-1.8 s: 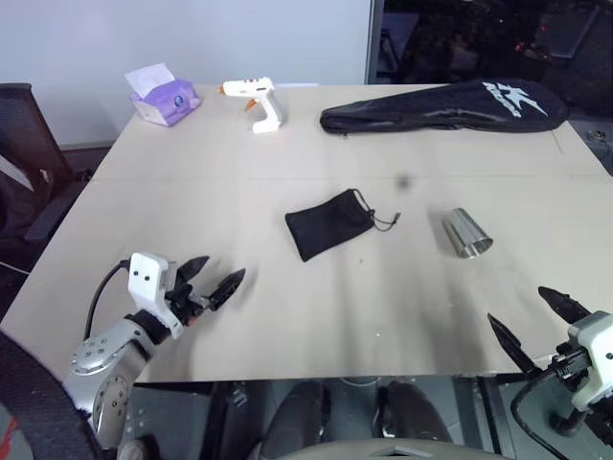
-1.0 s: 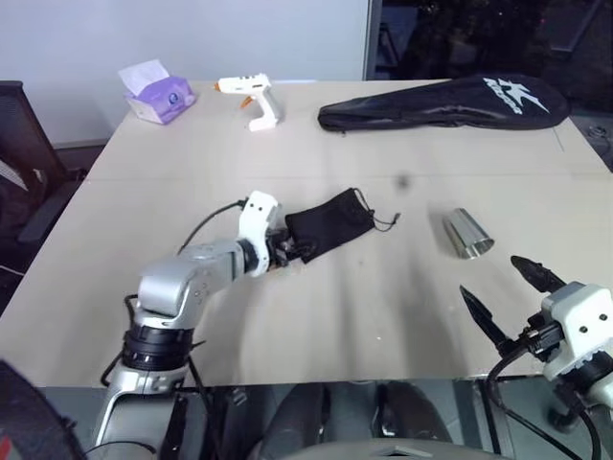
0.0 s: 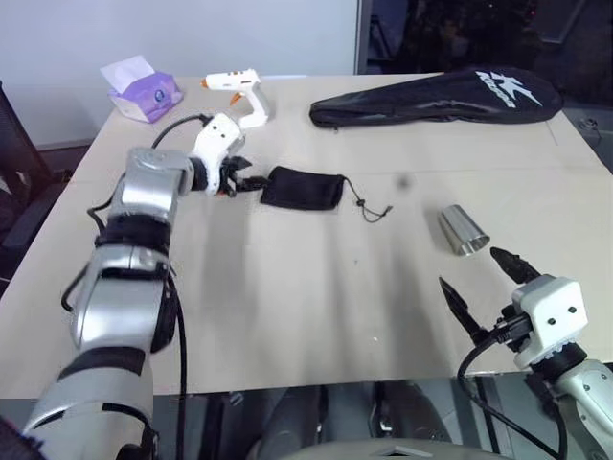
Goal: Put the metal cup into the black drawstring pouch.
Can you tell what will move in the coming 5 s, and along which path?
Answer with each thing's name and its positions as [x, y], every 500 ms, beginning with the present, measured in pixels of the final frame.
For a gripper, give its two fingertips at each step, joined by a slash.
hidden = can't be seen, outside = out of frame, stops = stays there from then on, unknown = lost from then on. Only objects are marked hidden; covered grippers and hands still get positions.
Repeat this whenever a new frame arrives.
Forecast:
black drawstring pouch: [303, 189] [310, 188] [312, 187] [292, 183] [289, 212] [284, 206] [293, 201] [295, 195] [293, 196] [296, 197] [306, 194]
metal cup: [464, 230] [467, 231] [471, 232] [474, 233] [468, 231] [466, 230] [463, 229] [447, 228] [446, 228] [450, 220] [381, 208]
left gripper: [253, 164]/[271, 181] [349, 178]/[357, 202] [349, 180]/[352, 193] [324, 175]/[326, 181] [300, 222]/[302, 229] [300, 216]/[301, 222] [309, 209]/[310, 215] [310, 201]/[311, 207] [309, 202]/[310, 208] [313, 203]/[314, 209] [338, 195]/[339, 201]
right gripper: [440, 277]/[490, 248] [433, 278]/[480, 243] [437, 276]/[486, 242] [438, 268]/[488, 248] [389, 272]/[432, 242] [394, 283]/[433, 250] [433, 242]/[454, 234] [456, 228]/[466, 220] [423, 243]/[451, 238] [438, 231]/[455, 223] [376, 224]/[394, 217]

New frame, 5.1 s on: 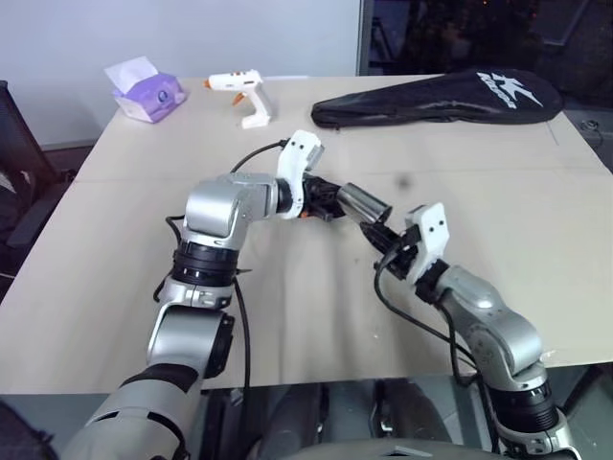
black drawstring pouch: [308, 193] [306, 194] [304, 196] [302, 199] [292, 190] [288, 187] [305, 194] [335, 206] [354, 214] stops
metal cup: [364, 205] [341, 216] hidden hidden [298, 193] [296, 192] hidden hidden hidden hidden hidden
left gripper: [345, 193]/[345, 199] [347, 203]/[347, 209] [333, 200]/[333, 206] [320, 196]/[320, 203] [308, 178]/[308, 184] [302, 173]/[302, 178] [328, 175]/[331, 184] [371, 179]/[380, 194] [409, 182]/[412, 200] [414, 188]/[415, 198] [414, 184]/[421, 204]
right gripper: [360, 223]/[378, 216] [340, 236]/[357, 225] [338, 237]/[355, 220] [337, 238]/[352, 216] [333, 218]/[339, 209] [319, 218]/[334, 205] [336, 215]/[350, 199] [380, 198]/[387, 190] [406, 188]/[409, 185] [410, 193]/[413, 189] [414, 200]/[417, 196]

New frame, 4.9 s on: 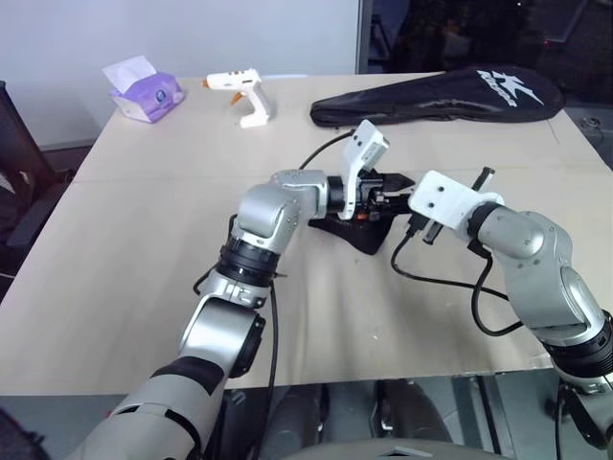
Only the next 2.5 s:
black drawstring pouch: [355, 214] [360, 216] [364, 218] [366, 219] [368, 220] [345, 228]
left gripper: [416, 183]/[421, 203] [409, 187]/[420, 205] [403, 192]/[418, 207] [421, 194]/[427, 204] [434, 198]/[434, 204] [384, 226]/[384, 231]
right gripper: [413, 200]/[416, 196] [420, 198]/[423, 195] [427, 196]/[430, 193] [427, 198]/[430, 195] [427, 200]/[430, 196] [459, 200]/[462, 196]

